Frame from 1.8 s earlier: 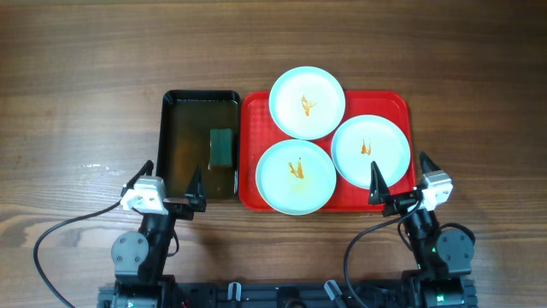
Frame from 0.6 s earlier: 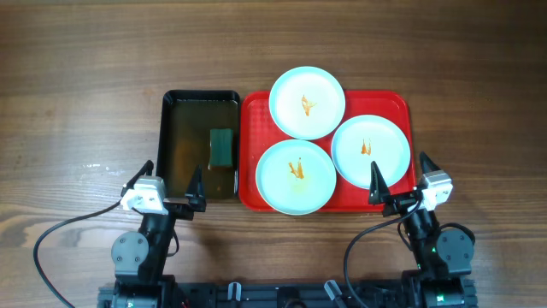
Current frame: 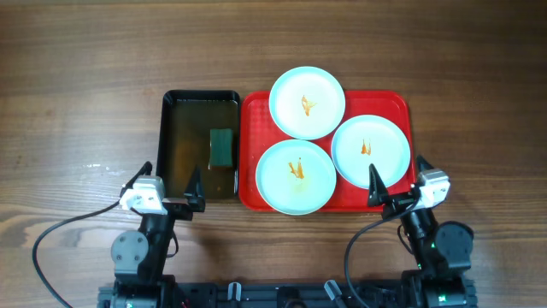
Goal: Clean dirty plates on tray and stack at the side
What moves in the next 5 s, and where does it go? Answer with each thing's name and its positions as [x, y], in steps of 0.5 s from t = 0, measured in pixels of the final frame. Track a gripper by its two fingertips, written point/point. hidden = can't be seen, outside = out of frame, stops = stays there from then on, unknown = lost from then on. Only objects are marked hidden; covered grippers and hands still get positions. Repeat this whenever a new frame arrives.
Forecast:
green sponge: [221, 148] [221, 148] [221, 148] [222, 147] [222, 145] [223, 142] [248, 156] [278, 173] [282, 170] [231, 141] [217, 137]
pale blue plate: [296, 177] [296, 177] [296, 177] [296, 177] [296, 177] [296, 177] [295, 181] [294, 185] [293, 187] [311, 161] [322, 120]
robot's left gripper: [151, 163]/[196, 166] [150, 140]/[196, 139] [178, 121]/[218, 122] [207, 143]/[233, 143] [224, 148]/[224, 148] [220, 140]/[220, 140] [262, 144]/[262, 144] [308, 172]/[308, 172] [281, 167]/[281, 167] [222, 135]/[222, 135] [215, 138]/[215, 138]
robot's right gripper: [373, 165]/[417, 156] [368, 152]/[411, 146] [344, 155]/[376, 150] [332, 164]/[363, 161] [334, 167]/[362, 166] [328, 186]/[347, 187] [332, 189]/[335, 190] [332, 188]/[333, 188] [330, 188]/[330, 188] [348, 157]/[348, 157] [351, 107]/[351, 107]

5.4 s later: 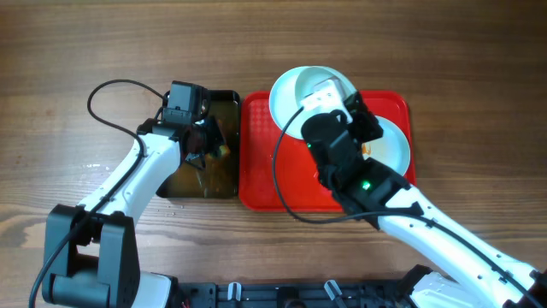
green sponge: [217, 139] [218, 139] [219, 139] [219, 139] [219, 139] [235, 142] [281, 160] [302, 175] [269, 160] [223, 148] [223, 150]
pale blue plate: [326, 92] [389, 114] [453, 136] stops
pale blue plate: [370, 151] [370, 151] [370, 151] [363, 156] [356, 160] [331, 172] [305, 181] [305, 180] [303, 179] [306, 175] [323, 160]
robot's left gripper: [215, 138]/[215, 138] [215, 138]/[215, 138] [215, 138]/[215, 138] [215, 138]/[215, 138] [215, 139]/[215, 139] [218, 139]/[218, 139] [287, 160]/[287, 160] [308, 179]/[308, 179] [266, 148]/[267, 148] [223, 149]/[223, 149] [212, 142]/[230, 139]
robot's right gripper: [360, 95]/[361, 95] [477, 127]/[477, 127] [440, 147]/[451, 159] [388, 171]/[402, 180] [387, 182]/[389, 183] [370, 177]/[371, 177] [343, 179]/[343, 180] [343, 180]/[343, 180] [341, 179]/[344, 180] [338, 179]/[338, 179] [367, 154]/[367, 154]

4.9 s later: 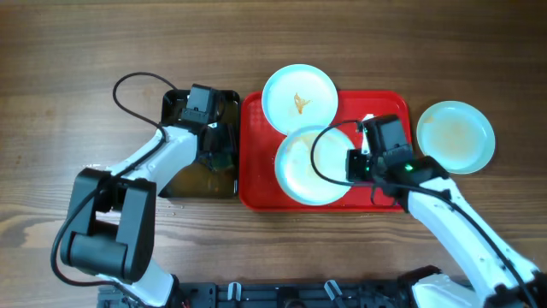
green sponge: [223, 151] [224, 148] [225, 147] [225, 147] [226, 148] [226, 149] [225, 148] [225, 147] [225, 138] [234, 128] [282, 124]
pale blue plate: [315, 165] [356, 140] [391, 132] [421, 136] [451, 139] [457, 137] stops
pale blue plate: [300, 101] [300, 101] [300, 101] [300, 101] [301, 101] [301, 101] [300, 106] [297, 128] [301, 137] [303, 143] [303, 143]
robot's left gripper: [209, 144]/[231, 141] [220, 135]/[232, 134] [226, 152]/[228, 152] [226, 158]/[228, 158] [228, 143]/[231, 143] [216, 145]/[239, 143] [218, 138]/[228, 137] [223, 160]/[236, 158] [229, 161]/[230, 161] [229, 137]/[230, 137] [298, 128]/[298, 128]
robot's right gripper: [356, 160]/[356, 160] [404, 136]/[405, 136] [426, 118]/[426, 118] [444, 104]/[445, 104] [494, 160]/[495, 161] [370, 113]/[392, 117] [330, 108]/[348, 109] [333, 132]/[333, 132] [339, 147]/[339, 147] stops

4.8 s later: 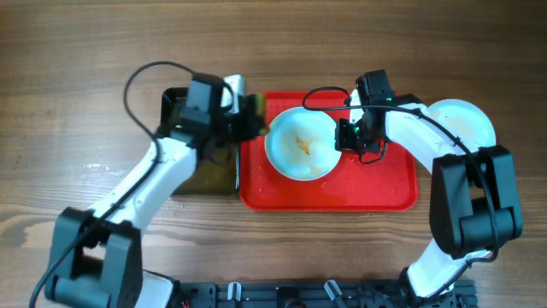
green sponge: [259, 115] [317, 138] [291, 137] [253, 139] [219, 144] stops
pale blue plate: [303, 143] [303, 144] [303, 144] [309, 133] [325, 108] [340, 86] [393, 109] [446, 131] [457, 137] stops
robot's left gripper: [260, 121]/[261, 121] [321, 143]/[321, 143] [298, 152]/[299, 152] [232, 136]/[232, 136] [220, 155]/[221, 155] [214, 153]/[231, 150] [212, 152]/[233, 148] [207, 147]/[236, 142] [174, 151]/[213, 138] [148, 183]/[190, 170] [147, 184]/[189, 172]
robot's right gripper: [339, 147]/[340, 147] [339, 147]/[340, 147] [339, 148]/[340, 148] [339, 144]/[339, 144] [360, 103]/[361, 103] [368, 82]/[368, 82] [409, 95]/[409, 95] [492, 130]/[502, 141] [383, 119]/[422, 126] [394, 144]/[441, 143] [390, 143]/[435, 143]

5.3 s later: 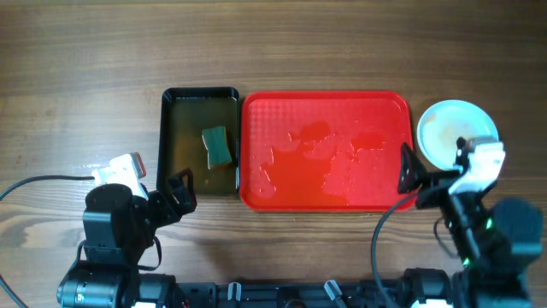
robot's left gripper: [146, 184]/[189, 172] [147, 185]/[189, 172] [147, 185]/[189, 172] [144, 187]/[186, 175] [142, 156]/[189, 158] [149, 163]/[194, 165] stops
robot's right gripper: [404, 144]/[457, 139] [380, 160]/[426, 151] stops

